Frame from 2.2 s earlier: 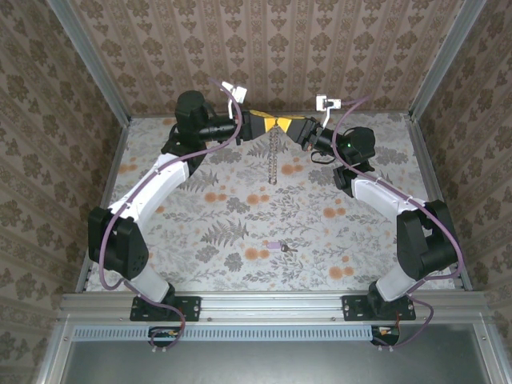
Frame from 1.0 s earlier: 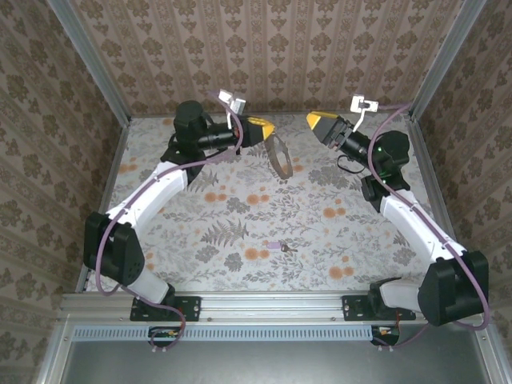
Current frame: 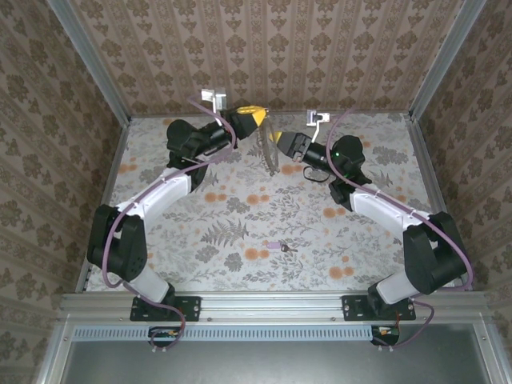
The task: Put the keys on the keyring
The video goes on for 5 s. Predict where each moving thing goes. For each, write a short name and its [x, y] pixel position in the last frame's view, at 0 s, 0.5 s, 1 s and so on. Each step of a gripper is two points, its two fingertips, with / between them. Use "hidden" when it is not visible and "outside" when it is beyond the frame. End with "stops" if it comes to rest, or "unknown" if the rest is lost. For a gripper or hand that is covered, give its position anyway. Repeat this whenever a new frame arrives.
large metal keyring holder: [268, 145] [256, 143] [248, 143] [248, 144] [249, 147] [250, 147] [250, 148] [252, 146] [254, 144] [258, 144] [265, 146]
key with purple tag: [281, 246] [281, 246] [281, 246] [281, 246] [281, 246] [280, 245] [280, 245] [283, 220] [287, 195] [288, 172] [285, 152]
robot's left gripper: [264, 112]/[264, 112] [256, 108]/[256, 108] [245, 112]/[245, 112] [243, 117]/[243, 117] [242, 116]/[242, 116] [242, 116]/[242, 116] [242, 116]/[242, 116] [242, 116]/[242, 116] [243, 118]/[243, 118] [248, 107]/[248, 107] [257, 110]/[257, 110]
robot's right gripper: [271, 134]/[273, 135] [284, 131]/[288, 133] [293, 182]/[300, 184] [281, 231]/[289, 230] [281, 245]/[288, 243] [281, 244]/[286, 243] [282, 243]/[283, 243] [281, 234]/[282, 234] [288, 209]/[288, 209] [289, 156]/[289, 156] [289, 125]/[289, 125]

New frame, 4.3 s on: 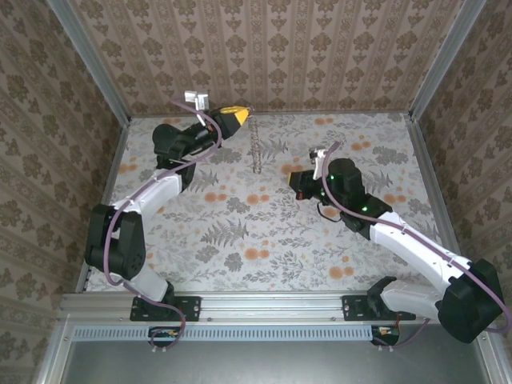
large metal keyring holder: [255, 143] [262, 145] [269, 147] [269, 150] [269, 153] [273, 153] [272, 152] [268, 152] stops
key with purple tag: [289, 180] [286, 160] [283, 141] [278, 132] [275, 131] [275, 130] [274, 131] [272, 132] stops
robot's left gripper: [246, 111]/[246, 111] [252, 106]/[252, 106] [266, 119]/[266, 119] [266, 119]/[266, 119] [271, 123]/[271, 123] [271, 122]/[271, 122] stops
robot's right gripper: [289, 175]/[289, 175] [288, 133]/[289, 133] [287, 125]/[287, 125] [281, 125]/[281, 125] [277, 123]/[278, 123] [282, 121]/[282, 121] [279, 125]/[279, 124] [279, 128]/[279, 128] [275, 129]/[275, 129] [272, 129]/[272, 129] [281, 128]/[284, 128]

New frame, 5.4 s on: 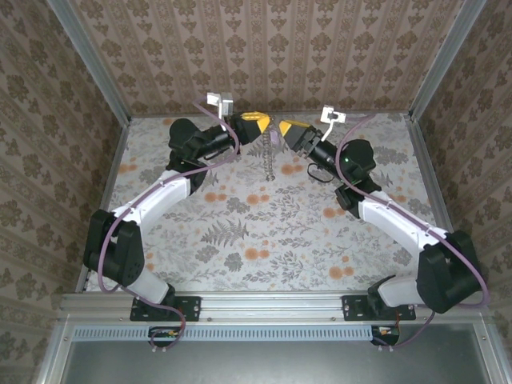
robot's left gripper: [268, 119]/[268, 119] [267, 117]/[267, 117] [268, 117]/[268, 117] [268, 117]/[268, 117] [255, 112]/[258, 116] [243, 104]/[249, 114] [254, 115]/[255, 120] [264, 123]/[265, 127] [267, 125]/[267, 130] [269, 128]/[269, 131] [269, 129]/[269, 131]
robot's right gripper: [282, 123]/[286, 122] [275, 118]/[278, 117] [274, 118]/[275, 117] [273, 119]/[273, 119] [272, 124]/[272, 124] [275, 114]/[275, 114] [274, 125]/[274, 125] stops

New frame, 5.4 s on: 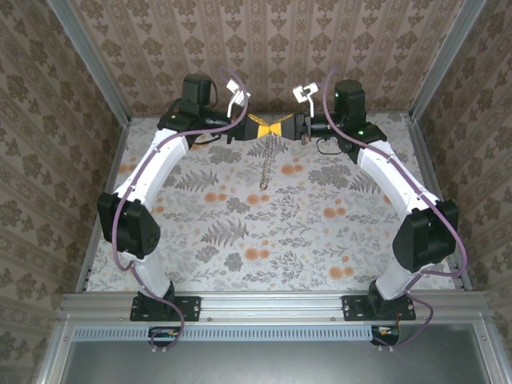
large metal keyring holder: [267, 158] [267, 156] [268, 154] [268, 152] [267, 153] [263, 151] [274, 152] [272, 151] [271, 149] [276, 147] [275, 147]
robot's left gripper: [270, 131]/[270, 131] [272, 132]/[272, 132] [272, 125]/[272, 125] [271, 125]/[271, 125] [270, 123]/[270, 123] [273, 125]/[273, 125] [274, 122]/[274, 122] [274, 120]/[274, 120] stops
robot's right gripper: [271, 127]/[271, 127] [284, 131]/[288, 127] [275, 141]/[280, 137] [272, 140]/[275, 138] [269, 142]/[269, 142] [266, 147]/[268, 145] [286, 139]/[290, 136] [284, 119]/[287, 118] [277, 116]/[280, 116] stops

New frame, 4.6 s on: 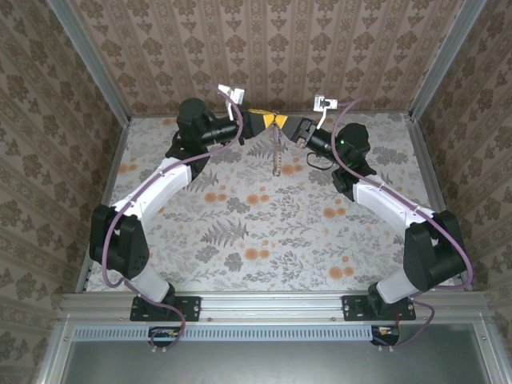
large metal keyring holder: [277, 147] [274, 147] [272, 149] [270, 152] [267, 152] [267, 151] [268, 156] [269, 154] [270, 152] stops
robot's left gripper: [273, 117]/[273, 117] [272, 117]/[272, 117] [250, 105]/[255, 109] [253, 105]/[255, 110] [265, 120]/[265, 124] [269, 123]/[269, 125] [270, 124]/[271, 125] [270, 125]/[270, 125] [272, 128]/[272, 128] [272, 120]/[272, 120] [272, 120]/[272, 120]
robot's right gripper: [277, 117]/[278, 117] [276, 117]/[276, 117] [281, 109]/[281, 109] [276, 117]/[276, 117] [275, 122]/[275, 122] [273, 124]/[273, 123] [273, 124]/[273, 124] [272, 124]/[272, 124] [276, 123]/[279, 121] [281, 136]/[285, 134] [277, 136]/[281, 133]

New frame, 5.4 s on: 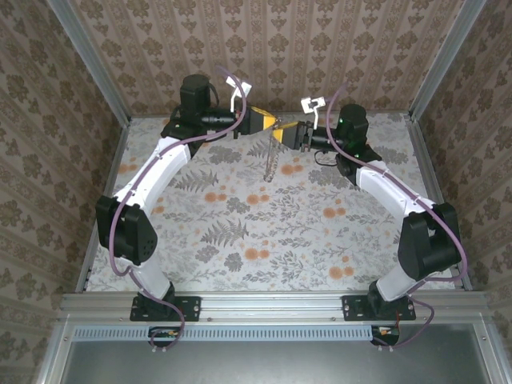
large metal keyring holder: [272, 152] [269, 152] [266, 153] [264, 152] [263, 147] [260, 130] [260, 134] [259, 135] [258, 134] stops
key with purple tag: [277, 132] [274, 133] [271, 133] [269, 133] [267, 128] [262, 117] stops
robot's left gripper: [274, 121]/[274, 121] [271, 117]/[271, 117] [270, 119]/[270, 119] [269, 119]/[269, 119] [264, 114]/[264, 114] [255, 101]/[255, 101] [256, 100]/[256, 100] [257, 100]/[257, 100] [256, 99]/[256, 99] [255, 99]/[255, 99] [243, 90]/[244, 91]
robot's right gripper: [273, 133]/[275, 131] [273, 135]/[273, 135] [264, 139]/[264, 138] [265, 143]/[268, 141] [287, 133]/[291, 130] [276, 110]/[281, 111] [267, 100]/[271, 101] [260, 101]/[263, 102] [260, 100]/[263, 101] [261, 99]/[261, 99] [264, 96]/[264, 96]

